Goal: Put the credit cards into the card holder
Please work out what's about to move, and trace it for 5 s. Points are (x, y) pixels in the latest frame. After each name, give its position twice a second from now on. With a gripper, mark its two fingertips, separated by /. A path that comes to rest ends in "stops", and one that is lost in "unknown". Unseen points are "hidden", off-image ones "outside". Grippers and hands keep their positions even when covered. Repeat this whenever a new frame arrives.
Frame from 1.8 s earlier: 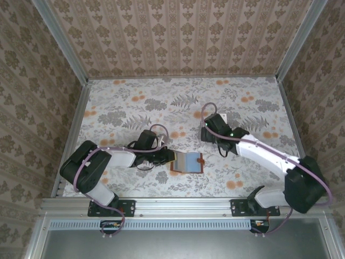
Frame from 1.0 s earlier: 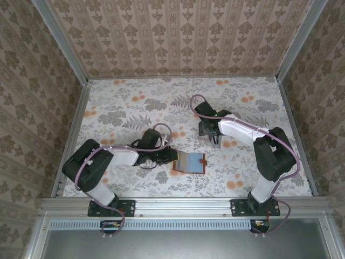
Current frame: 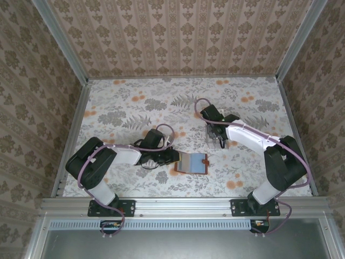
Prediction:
orange card with black stripe: hidden hidden hidden hidden (199, 155) (198, 158) (198, 161) (198, 162) (198, 160) (198, 157) (198, 156)
robot's right gripper: (216, 131)/(223, 131) (217, 131)/(220, 131) (216, 131)/(216, 131) (211, 132)/(211, 132) (200, 159)/(201, 159) (202, 161)/(202, 161) (202, 160)/(202, 160) (202, 159)/(202, 160) (202, 159)/(202, 159) (202, 155)/(203, 155) (202, 153)/(202, 153)

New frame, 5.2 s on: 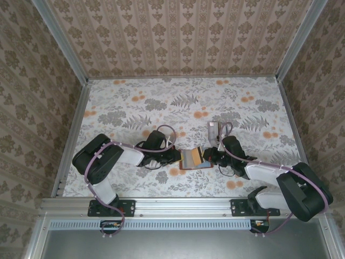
brown card holder with clear sleeves: (196, 159) (195, 159) (195, 159) (195, 159) (194, 159) (193, 158) (190, 161) (189, 162) stops
orange card with black stripe: (198, 156) (195, 159) (194, 159) (189, 159) (186, 159) (184, 158) (181, 160) stops
robot's left gripper: (182, 158)/(182, 158) (182, 159)/(182, 159) (182, 159)/(182, 159) (182, 159)/(182, 159) (181, 159)/(186, 156) (181, 159)/(186, 156) (182, 158)/(184, 157) (182, 157)/(187, 155) (173, 158)/(178, 156) (173, 159)/(174, 159) (173, 160)/(174, 159)
robot's right gripper: (202, 154)/(203, 154) (201, 159)/(201, 159) (200, 158)/(200, 159) (194, 159)/(195, 159) (191, 159)/(192, 159) (189, 158)/(190, 158) (186, 161)/(187, 161) (192, 163)/(198, 163) (194, 166)/(200, 166) stops

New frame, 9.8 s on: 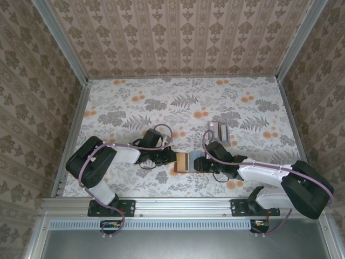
robot's right gripper: (195, 164)/(200, 165) (194, 161)/(201, 162) (196, 159)/(198, 159) (193, 158)/(196, 158) (189, 162)/(192, 162) (184, 160)/(190, 160) (183, 159)/(191, 160) (187, 157)/(193, 158) (193, 156)/(195, 157) (193, 159)/(194, 159) (189, 160)/(191, 161)

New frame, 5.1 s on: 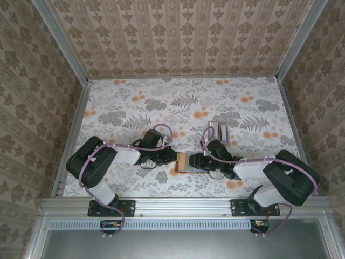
clear plastic card stand: (219, 134) (219, 134) (219, 134) (219, 134) (219, 134) (219, 134) (220, 134) (224, 134) (227, 134) stops
robot's right gripper: (188, 161)/(191, 161) (185, 159)/(190, 160) (183, 158)/(190, 160) (187, 149)/(197, 149) (208, 130)/(220, 129) (212, 130)/(225, 129) (217, 129)/(228, 128) (224, 127)/(230, 126) (224, 126)/(225, 126) (206, 148)/(207, 148) (199, 156)/(200, 156)

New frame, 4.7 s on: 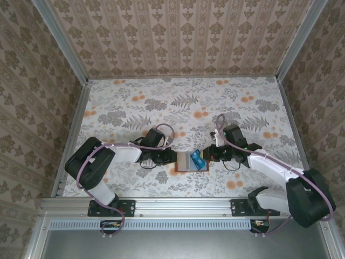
blue credit card: (198, 159) (198, 159) (198, 160) (197, 160) (196, 159) (194, 160) (189, 161) stops
robot's right gripper: (201, 155)/(201, 156) (201, 156)/(202, 156) (202, 158)/(202, 158) (201, 154)/(201, 155) (201, 155)/(201, 156) (199, 158)/(199, 158) (193, 159)/(194, 160) (191, 158)/(195, 160) (200, 162)/(210, 165) (204, 165)/(211, 167) (204, 164)/(211, 165)

